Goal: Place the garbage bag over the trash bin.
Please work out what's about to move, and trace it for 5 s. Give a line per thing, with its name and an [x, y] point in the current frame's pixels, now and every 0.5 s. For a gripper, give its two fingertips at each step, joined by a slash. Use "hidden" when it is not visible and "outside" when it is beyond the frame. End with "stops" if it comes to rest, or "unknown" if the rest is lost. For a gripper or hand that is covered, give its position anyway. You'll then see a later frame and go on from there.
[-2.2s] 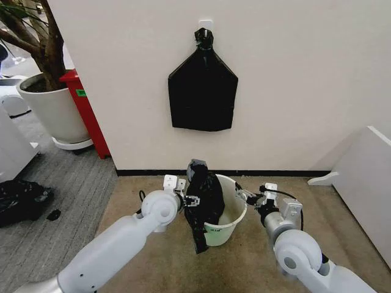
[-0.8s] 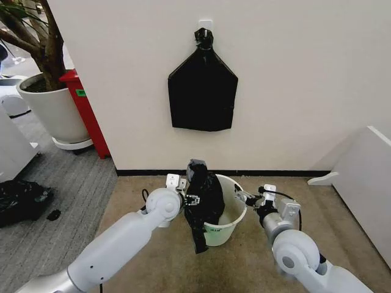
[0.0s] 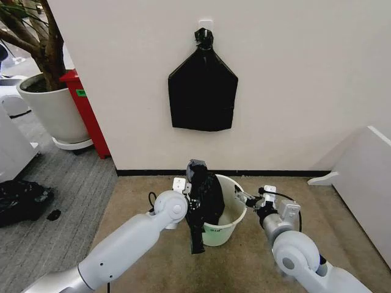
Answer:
black garbage bag: [204, 200] [205, 201] [201, 199] [195, 173] [197, 160] [198, 156] [199, 155] [197, 161] [195, 166] [193, 173] [196, 175]
pale green trash bin: [218, 209] [219, 211] [214, 210] [207, 187] [207, 175] [207, 172] [208, 171] [206, 174] [205, 177] [202, 179] [198, 180]
robot's left gripper: [184, 201]/[197, 203] [190, 203]/[192, 204] [185, 201]/[185, 201] [178, 173]/[178, 173] [180, 160]/[180, 160] [181, 155]/[181, 155] [181, 153]/[182, 153] [182, 156]/[182, 156] [178, 165]/[178, 165] [172, 172]/[172, 172] [168, 175]/[168, 175]
robot's right gripper: [259, 189]/[237, 185] [259, 189]/[238, 185] [260, 185]/[238, 181] [245, 169]/[224, 162] [220, 160]/[200, 152] [209, 160]/[189, 153] [206, 159]/[192, 154] [202, 159]/[199, 158] [209, 165]/[209, 165] [224, 167]/[224, 167] [240, 167]/[240, 167]

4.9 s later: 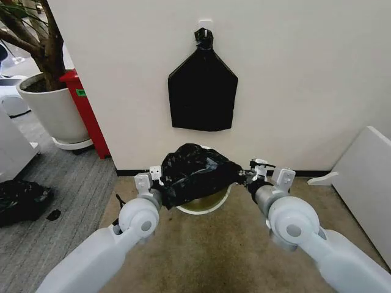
black garbage bag: [197, 175] [195, 176] [192, 175] [192, 174] [193, 176] [194, 178] [194, 180] [194, 182] [194, 184] [197, 182] [200, 179]
pale green trash bin: [198, 180] [196, 179] [195, 177] [197, 176] [199, 178] [200, 180] [200, 184] [200, 190] [200, 195] [203, 191] [206, 188]
robot's left gripper: [168, 174]/[169, 174] [166, 173]/[167, 173] [167, 170]/[167, 170] [168, 169]/[169, 168] [171, 170]/[171, 170] [172, 172]/[172, 172] [171, 171]/[171, 171] [173, 174]/[173, 174] [173, 175]/[173, 175] [174, 174]/[175, 174] [176, 171]/[176, 171]
robot's right gripper: [237, 168]/[236, 168] [234, 172]/[233, 172] [233, 163]/[219, 169] [225, 153]/[203, 173] [219, 150]/[199, 172] [208, 151]/[198, 162] [202, 155]/[202, 155] [216, 139]/[215, 139] [228, 150]/[228, 150] [236, 164]/[236, 164] [239, 168]/[239, 168]

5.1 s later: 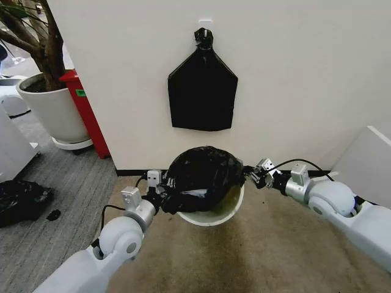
black garbage bag: [201, 179] [199, 170] [195, 166] [193, 161] [198, 157] [201, 155] stops
pale green trash bin: [206, 187] [203, 177] [198, 172] [195, 166] [200, 162] [203, 160] [204, 158] [203, 157] stops
robot's left gripper: [176, 170]/[176, 170] [174, 168]/[174, 168] [170, 166]/[170, 166] [167, 160]/[167, 160] [170, 152]/[170, 152] [173, 149]/[173, 149] [173, 148]/[173, 148] [172, 150]/[172, 150] [170, 154]/[170, 154] [170, 155]/[170, 155] [170, 158]/[170, 158]
robot's right gripper: [240, 168]/[240, 168] [252, 157]/[244, 164] [275, 132]/[254, 141] [242, 164]/[223, 149] [223, 178]/[210, 156] [219, 180]/[209, 163] [216, 176]/[212, 171] [218, 187]/[218, 187] [226, 192]/[226, 192] [224, 201]/[224, 201] [236, 191]/[236, 191]

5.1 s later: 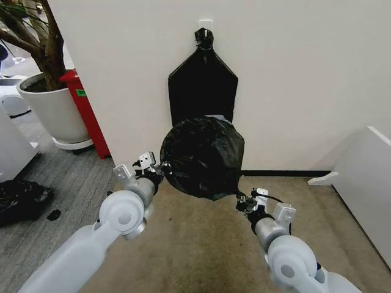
black garbage bag: [203, 157] [201, 158] [199, 154] [198, 155] [206, 168] [211, 176] [216, 182] [220, 188] [217, 186] [209, 186] [201, 186]
pale green trash bin: [200, 157] [199, 157] [197, 153] [197, 155] [205, 169] [210, 177] [215, 184] [220, 190] [217, 188] [209, 187] [201, 187]
robot's left gripper: [170, 160]/[170, 159] [170, 159]/[171, 159] [168, 153]/[168, 153] [165, 153]/[165, 153] [175, 155]/[175, 155] [179, 153]/[179, 153] [183, 156]/[183, 156] [188, 166]/[188, 166] [186, 167]/[186, 167] [171, 168]/[172, 168] [164, 181]/[165, 181]
robot's right gripper: [237, 190]/[237, 190] [235, 196]/[235, 196] [236, 201]/[230, 201] [251, 191]/[232, 190] [265, 151]/[248, 143] [262, 153]/[247, 147] [269, 152]/[254, 146] [266, 148]/[251, 143] [266, 149]/[251, 144] [264, 134]/[244, 130] [217, 160]/[194, 174]

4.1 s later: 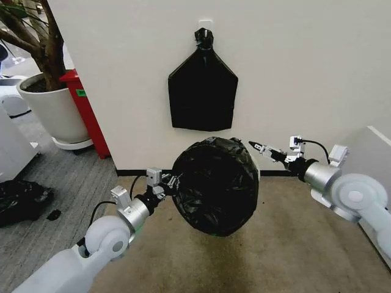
black garbage bag: [216, 186] [208, 186] [200, 186] [195, 186] [195, 185] stops
pale green trash bin: [216, 187] [208, 187] [200, 187] [195, 187] [195, 185] stops
robot's left gripper: [184, 167]/[184, 167] [169, 171]/[169, 171] [164, 180]/[164, 180] [165, 179]/[165, 179] [164, 177]/[164, 177] stops
robot's right gripper: [266, 146]/[252, 141] [259, 135]/[236, 135] [205, 165]/[185, 177] [194, 177]/[187, 178] [199, 187]/[199, 187] [193, 172]/[192, 172] [190, 177]/[190, 177] [185, 172]/[184, 172] [192, 177]/[192, 177] [198, 178]/[198, 178] [188, 179]/[188, 179]

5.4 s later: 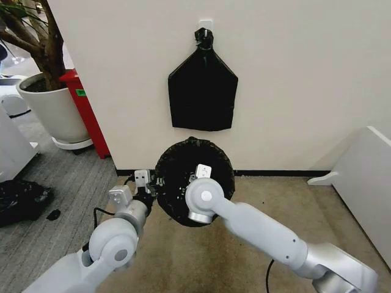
robot's right gripper: [185, 194]/[185, 194] [189, 185]/[189, 185] [196, 174]/[196, 174] [202, 173]/[202, 173] [197, 171]/[197, 171] [196, 176]/[196, 176] [200, 192]/[200, 192] [195, 178]/[194, 178] [194, 173]/[194, 173] [183, 170]/[183, 170] [191, 172]/[191, 172]

